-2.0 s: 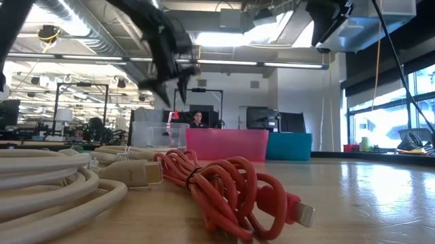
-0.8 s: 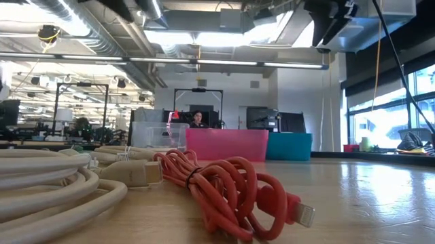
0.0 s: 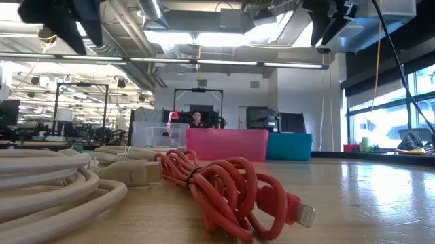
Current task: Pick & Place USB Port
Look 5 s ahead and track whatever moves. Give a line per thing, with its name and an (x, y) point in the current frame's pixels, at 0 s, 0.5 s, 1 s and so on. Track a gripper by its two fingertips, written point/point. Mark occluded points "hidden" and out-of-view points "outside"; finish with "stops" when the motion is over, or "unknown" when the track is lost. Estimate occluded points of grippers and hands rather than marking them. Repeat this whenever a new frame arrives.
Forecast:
green coiled cable: (76, 151) (76, 151) (76, 151) (76, 151) (76, 151) (102, 99) (135, 34) hidden hidden hidden (280, 40)
robot's left gripper: (83, 55)/(98, 47) (60, 52)/(77, 41) (62, 57)/(82, 50) (85, 78)/(104, 80) (74, 144)/(95, 144) (80, 155)/(83, 155) (108, 70)/(109, 69) outside outside outside (223, 8)/outside
robot's right gripper: (312, 46)/(323, 45) (312, 46)/(323, 45) (312, 46)/(323, 45) (307, 44)/(319, 44) (311, 46)/(322, 46) (309, 45)/(319, 45) (304, 43)/(315, 44) outside outside outside (281, 31)/(282, 32)

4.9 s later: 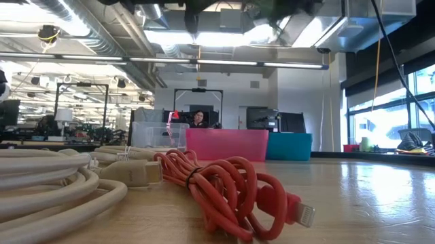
green coiled cable: (279, 28) (285, 84) (286, 123) hidden hidden hidden hidden hidden hidden hidden hidden
robot's left gripper: outside (206, 7)/outside (194, 14)/(196, 0) (191, 21)/(193, 8) (189, 24)/(192, 10) (133, 60)/(138, 50) (16, 105)/(26, 102) (18, 109)/(35, 108) (74, 120)/(61, 120) (43, 152)/(29, 153) (62, 144)/(50, 144)
robot's right gripper: (266, 23)/(267, 23) (275, 74)/(276, 74) (276, 124)/(277, 124) (275, 146)/(277, 146) (270, 143)/(278, 145) (278, 102)/(288, 104) (288, 62)/(297, 65) stops

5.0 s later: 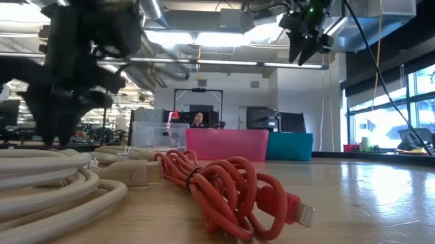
grey coiled cable: hidden hidden hidden (95, 96) (163, 74) (170, 101) (167, 126) (164, 140) (163, 145) stops
white coiled cable: (135, 155) (135, 155) (145, 155) (160, 155) stops
robot's left gripper: (62, 144)/(50, 144) (71, 143)/(57, 143) (60, 160)/(56, 160) (111, 77)/(111, 77) (175, 70)/(176, 69) (182, 102)/(183, 101) (175, 127)/(176, 127) (169, 142)/(170, 142) (165, 146)/(173, 146) (156, 98)/(169, 98) (104, 77)/(121, 80)
robot's right gripper: (290, 63)/(299, 66) (290, 63)/(299, 66) (290, 63)/(299, 66) (289, 63)/(298, 65) (288, 62)/(296, 65) (302, 68)/(309, 70) (303, 69)/(309, 70) (304, 69)/(309, 70) (303, 69)/(308, 69) (303, 69)/(308, 70) (298, 68)/(303, 69)

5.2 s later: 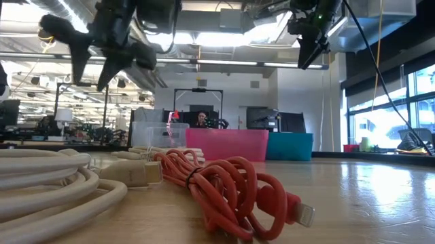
black coiled cable: hidden hidden hidden hidden hidden (152, 60) (184, 34) (179, 81) (173, 115) (165, 134) (166, 143)
robot's left gripper: (74, 84)/(95, 91) outside/(29, 117) outside outside (0, 157)/(2, 157) (153, 53)/(154, 53) (183, 31)/(184, 31) (187, 82)/(187, 81) (174, 116)/(175, 116) (164, 137)/(165, 137) (164, 148)/(167, 148)
robot's right gripper: (299, 68)/(303, 70) (294, 64)/(297, 68) (293, 64)/(297, 68) (291, 63)/(294, 67) stops

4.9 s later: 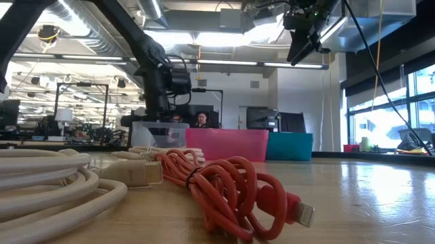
purple coiled cable: hidden hidden hidden hidden hidden hidden (44, 150) (154, 18) hidden (241, 11) (251, 11)
robot's left gripper: (162, 149)/(163, 149) (164, 132)/(177, 130) (167, 77)/(178, 71) (87, 88)/(102, 76) outside/(1, 97) outside (4, 166)/(5, 166) (156, 24)/(157, 23) (208, 8)/(208, 7) (230, 3)/(230, 3) outside
robot's right gripper: (288, 62)/(292, 66) (288, 62)/(292, 66) (288, 62)/(292, 66) (287, 62)/(292, 66) (287, 62)/(291, 66) (287, 62)/(291, 66) (287, 62)/(291, 66) (284, 60)/(289, 64) (254, 7)/(252, 20) outside outside

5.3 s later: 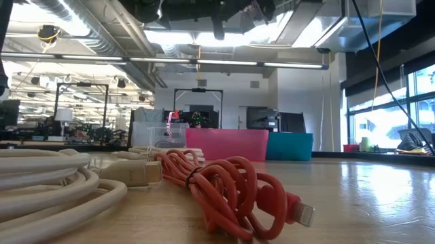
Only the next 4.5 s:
purple coiled cable: (257, 11) (280, 35) (289, 83) (289, 120) hidden hidden hidden hidden hidden hidden
white coiled cable: (160, 155) (160, 155) (160, 155) (160, 155) (160, 155) (160, 155) (160, 155) (160, 155) (156, 155) (154, 122)
robot's left gripper: outside (252, 23)/(254, 12) (227, 60)/(235, 48) (214, 62)/(222, 52) (210, 57)/(218, 46) (207, 60)/(215, 50) (180, 75)/(188, 64) (132, 119)/(121, 120) (143, 163)/(130, 166) (126, 145)/(124, 145)
robot's right gripper: outside (252, 20)/(252, 21) (280, 87)/(281, 87) (278, 130)/(278, 130) (274, 139)/(274, 139) (267, 142)/(275, 144) (277, 95)/(285, 98) (294, 46)/(300, 51) (299, 42)/(305, 48) (299, 42)/(305, 47)

